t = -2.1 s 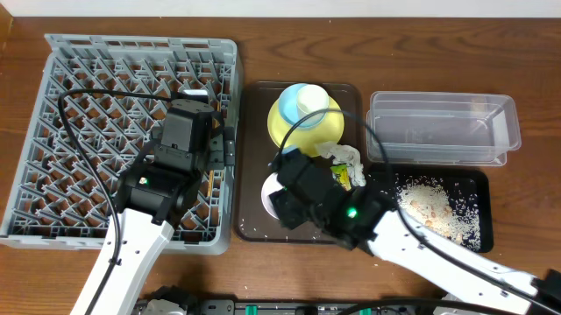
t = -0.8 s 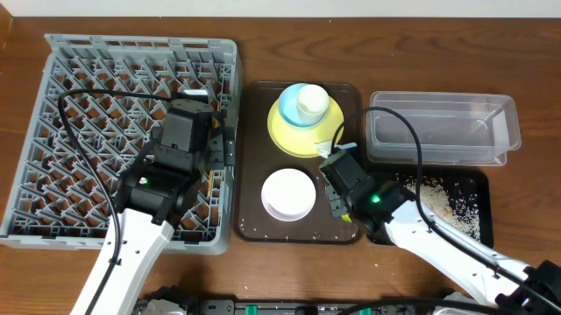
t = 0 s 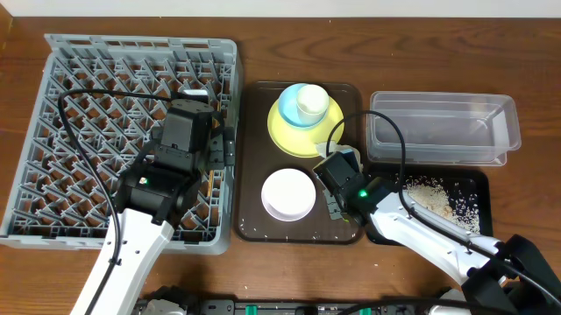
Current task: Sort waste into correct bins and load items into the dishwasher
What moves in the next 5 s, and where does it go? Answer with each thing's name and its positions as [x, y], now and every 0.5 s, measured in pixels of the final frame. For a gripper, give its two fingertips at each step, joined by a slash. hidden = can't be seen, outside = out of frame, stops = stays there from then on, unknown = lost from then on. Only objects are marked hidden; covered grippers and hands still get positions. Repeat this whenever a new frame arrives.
yellow-green wrapper: [345, 193] [345, 193] [345, 193] [345, 194] [359, 184] [396, 156] [432, 128] [437, 124] [421, 136] stops
robot's right gripper: [337, 197]/[355, 193] [337, 198]/[354, 193] [336, 200]/[351, 196] [337, 200]/[345, 198] [342, 200]/[342, 200] [354, 120]/[354, 120] [448, 113]/[448, 113] [434, 123]/[434, 123] [425, 109]/[435, 132] [410, 101]/[430, 109] [335, 152]/[360, 140]

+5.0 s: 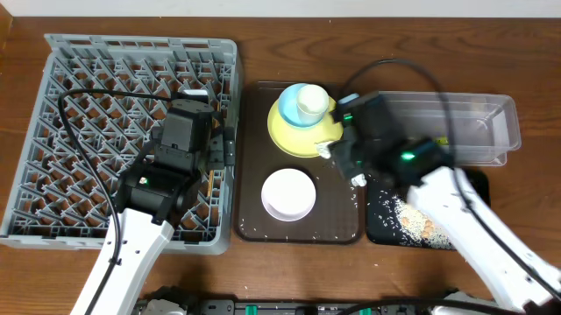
crumpled white napkin: [345, 161] [345, 161] [345, 161] [344, 165] [343, 169] [341, 168] [342, 169] [342, 169] [382, 151] [446, 121] [460, 121]
robot's right gripper: [335, 152]/[360, 140] [335, 165]/[359, 150] [333, 171]/[356, 156] [345, 168]/[346, 167] [348, 171]/[348, 171] [336, 170]/[353, 159] [329, 172]/[354, 157] [352, 177]/[352, 177] [369, 117]/[369, 117] [459, 110]/[459, 110] [466, 112]/[481, 120]

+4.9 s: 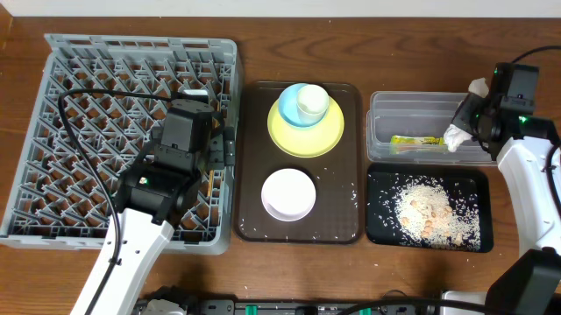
crumpled white napkin: [465, 117] [442, 136] stops
pale pink bowl: [288, 194] [288, 194] [288, 194] [288, 194] [288, 194] [288, 194] [288, 194] hidden hidden hidden [281, 207]
robot's left gripper: [178, 129]/[224, 131] [178, 129]/[224, 131] [178, 129]/[224, 131] [178, 123]/[225, 124] [203, 138]/[247, 144] [281, 180]/[299, 187] [309, 207]/[322, 215] [304, 208]/[316, 215] [304, 209]/[316, 216] [305, 213]/[313, 217] [305, 215]/[307, 216]
robot's right gripper: [470, 114]/[478, 118] [454, 107]/[494, 129] stops

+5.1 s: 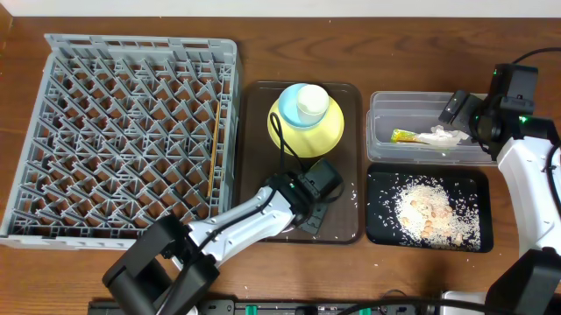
pale pink bowl: [281, 207] [288, 200] [281, 171] [287, 185] [287, 185] [289, 190] [278, 186] [229, 166] [150, 143] [122, 133] [125, 134]
robot's left gripper: [305, 215]/[307, 215] [317, 205]/[318, 206] [283, 160]/[284, 160] [253, 159]/[253, 159] [253, 188]/[278, 190] [263, 191]/[277, 192] [263, 183]/[265, 183] [192, 164]/[194, 164] [102, 156]/[104, 155] [101, 118]/[102, 118] [99, 118]/[101, 119]

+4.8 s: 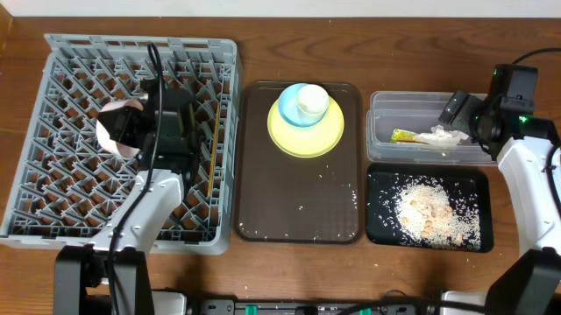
pale pink bowl: [120, 129] [132, 143] [131, 143] [123, 138] [120, 136] hidden hidden hidden [118, 136] [111, 138] [114, 136]
robot's left gripper: [98, 116]/[99, 116] [114, 124]/[115, 125] [118, 125]/[121, 127] [136, 122]/[142, 127] [119, 114]/[131, 113] [116, 122]/[160, 122] [144, 132]/[162, 130] [148, 138]/[159, 138] [139, 135]/[150, 134] [141, 135]/[143, 135] [123, 121]/[125, 120]

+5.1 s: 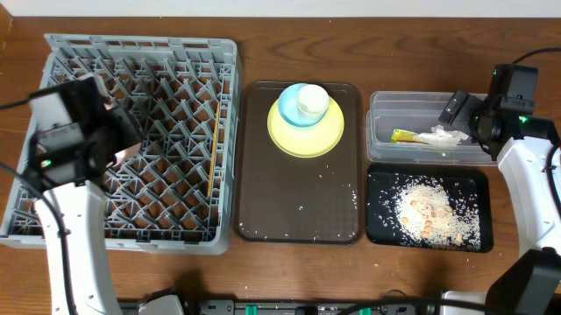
pale pink bowl: [115, 136] [187, 129] [190, 136] [190, 137] [190, 137] [190, 137] [190, 133] [198, 126] [233, 164] [259, 177] [270, 182]
robot's left gripper: [126, 116]/[127, 115] [176, 108]/[176, 107] [163, 126]/[165, 117] [133, 127]/[160, 115] [206, 127]/[228, 128] [213, 134]/[215, 134] [207, 112]/[208, 112] [181, 109]/[181, 108] [159, 121]/[155, 112] [145, 124]/[154, 122] [148, 129]/[163, 134]
robot's right gripper: [452, 108]/[492, 131] [452, 108]/[492, 131] [452, 108]/[492, 131] [452, 108]/[492, 130] [452, 108]/[492, 130] [452, 108]/[492, 130] [452, 108]/[492, 130] [452, 108]/[492, 130] [452, 108]/[492, 130] [452, 108]/[492, 131] [450, 93]/[489, 115]

